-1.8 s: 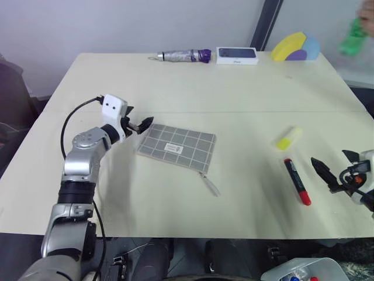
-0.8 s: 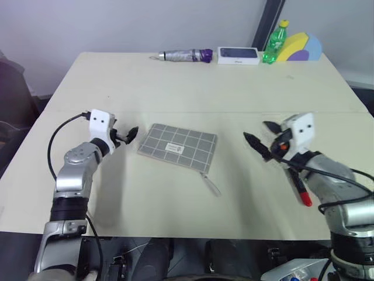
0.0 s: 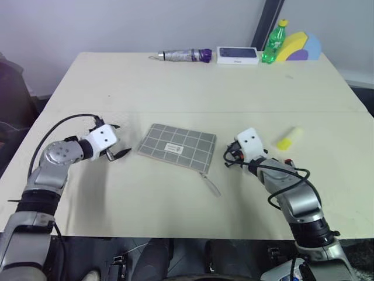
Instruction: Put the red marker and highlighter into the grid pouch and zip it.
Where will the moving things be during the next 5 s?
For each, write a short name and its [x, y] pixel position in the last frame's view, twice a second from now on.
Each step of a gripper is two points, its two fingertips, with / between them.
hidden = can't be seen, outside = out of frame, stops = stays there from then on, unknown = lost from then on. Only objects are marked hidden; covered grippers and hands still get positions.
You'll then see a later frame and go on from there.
grey grid zipper pouch: [177, 148] [175, 147] [172, 145] [178, 134] [184, 128] [186, 131] [187, 132] [176, 135] [174, 131] [183, 119] [194, 111]
yellow highlighter: [289, 138] [289, 138] [289, 138] [287, 136] [285, 133] [286, 134] [286, 134] [282, 133] stops
red and black marker: [297, 181] [297, 181] [297, 181] hidden hidden hidden hidden hidden hidden hidden [291, 176]
green soda bottle: [275, 42] [273, 42] [272, 42] [269, 40] [266, 38] [268, 38] [267, 38] [263, 37] stops
left gripper: [120, 126]/[132, 149] [137, 128]/[140, 152] [148, 136]/[147, 153] [157, 140]/[158, 146] [165, 138]/[171, 151] [145, 134]/[152, 156] [147, 126]/[147, 150] [159, 127]/[155, 147] [163, 130]/[161, 136] [172, 122]/[173, 125] [183, 117]/[186, 118]
right gripper: [227, 148]/[230, 146] [216, 144]/[218, 142] [207, 141]/[209, 139] [212, 135]/[214, 133] [219, 131]/[221, 129] [220, 127]/[223, 125] [219, 122]/[221, 120] [207, 124]/[209, 122] [205, 122]/[211, 118] [216, 112]/[233, 103] [224, 105]/[247, 92]

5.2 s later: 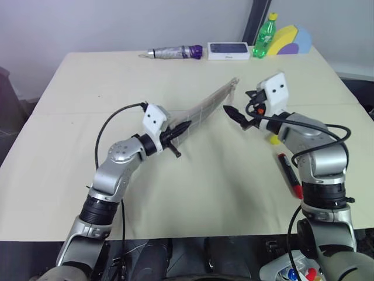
grey grid zipper pouch: [200, 114] [203, 116] [195, 126] [205, 118] [217, 118] [220, 115] [204, 107] [209, 114] [210, 113] [209, 109] [210, 110]
yellow highlighter: [282, 133] hidden [287, 133] hidden hidden hidden [290, 135] [290, 135] [271, 118] [243, 117] [239, 120]
green soda bottle: [264, 36] [267, 37] [269, 37] [269, 37] [270, 38] [272, 38] [274, 39] stops
left gripper: [189, 120]/[192, 121] [189, 123]/[192, 124] [190, 124]/[193, 125] [193, 125]/[195, 127] [200, 128]/[202, 131] [201, 128]/[203, 131] [186, 119]/[188, 122] [189, 124]/[191, 127] stops
right gripper: [223, 105]/[245, 93] [222, 109]/[228, 105] [191, 133]/[193, 131] [194, 130]/[196, 128] [199, 132]/[201, 128] [206, 138]/[212, 129] [257, 135]/[274, 123] [275, 139]/[288, 126] [266, 128]/[276, 119] [246, 129]/[255, 122] [243, 133]/[252, 125]

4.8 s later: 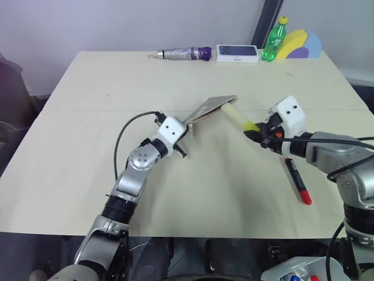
grey grid zipper pouch: [209, 109] [210, 111] [215, 132] [218, 132] [221, 126] [224, 121] [224, 121] [224, 122] [225, 129] [226, 141] [227, 139]
yellow highlighter: [240, 119] [238, 121] [230, 144] [225, 141] [222, 131] [218, 121] [218, 121] [218, 122] [221, 130] [225, 142] [228, 138]
red and black marker: [297, 180] [297, 180] [297, 180] [297, 180] [297, 180] [297, 180] [272, 151] [260, 138] [260, 144] [245, 152] [240, 146]
left gripper: [188, 121]/[191, 124] [189, 122]/[191, 125] [198, 139]/[198, 142] [200, 138]/[201, 141] [200, 133]/[201, 136] [200, 128]/[202, 131] [200, 129]/[202, 132] [200, 131]/[202, 134] [204, 136]/[206, 140] [210, 146]/[211, 149] [210, 144]/[210, 148]
right gripper: [244, 132]/[252, 124] [241, 134]/[250, 126] [233, 154]/[240, 145] [248, 168]/[258, 158] [270, 180]/[282, 171] [291, 193]/[306, 183] [273, 160]/[280, 154] [262, 146]/[268, 139] [263, 151]/[268, 144] [250, 159]/[254, 151] [252, 150]/[262, 127]

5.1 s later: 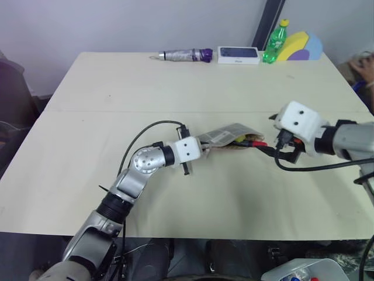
grey grid zipper pouch: [228, 137] [228, 135] [228, 135] [229, 133] [229, 131] [225, 121] [221, 112] [218, 110] [217, 111] [214, 117] [217, 108]
yellow highlighter: [228, 136] [228, 133] [228, 133] [228, 132] [227, 130] [226, 120] [225, 109] [223, 105] [221, 105] [218, 111] [218, 102]
red and black marker: [241, 143] [241, 140] [230, 140] [229, 137] [229, 135] [221, 125] [212, 116] [210, 112] [210, 111] [206, 117] [207, 109]
left gripper: [209, 142]/[210, 146] [207, 139]/[209, 143] [208, 140]/[209, 143] [205, 138]/[207, 142] [203, 137]/[205, 140] [203, 130]/[205, 132] [202, 122]/[205, 124] [203, 118]/[206, 120] [205, 117]/[208, 119] [203, 124]/[206, 125] [206, 115]/[209, 117]
right gripper: [255, 146]/[269, 118] [272, 139]/[275, 136] [246, 136]/[249, 134] [255, 136]/[258, 132] [261, 135]/[263, 132] [256, 123]/[261, 117] [251, 111]/[259, 101] [239, 98]/[245, 92] [223, 88]/[226, 86] [218, 102]/[220, 101] [220, 119]/[233, 112]

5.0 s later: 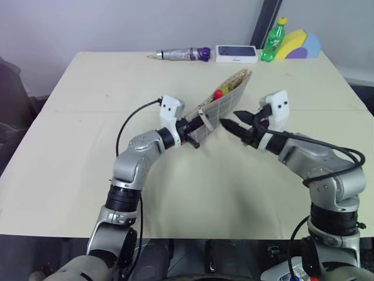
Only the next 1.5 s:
grey grid zipper pouch: [217, 108] [217, 111] [216, 115] [216, 117]
left gripper: [206, 115]/[209, 117] [202, 119]/[205, 121] [199, 123]/[202, 125] [198, 125]/[200, 127]
right gripper: [220, 119]/[233, 112] [229, 112]/[238, 107] [238, 104]/[243, 101] [248, 100]/[251, 98]

